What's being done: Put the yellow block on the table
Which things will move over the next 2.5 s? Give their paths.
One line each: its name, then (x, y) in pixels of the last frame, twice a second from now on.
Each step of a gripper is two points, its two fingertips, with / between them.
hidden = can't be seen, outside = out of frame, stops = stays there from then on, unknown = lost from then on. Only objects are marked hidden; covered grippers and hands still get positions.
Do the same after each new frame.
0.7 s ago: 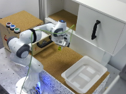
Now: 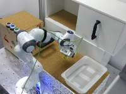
yellow block: (66, 57) (66, 59) (66, 60) stops
gripper: (68, 55)/(66, 54) (69, 57)/(67, 56) (69, 58)/(67, 56) (70, 56)/(65, 52) (69, 49)/(63, 46) (69, 47)/(62, 44)

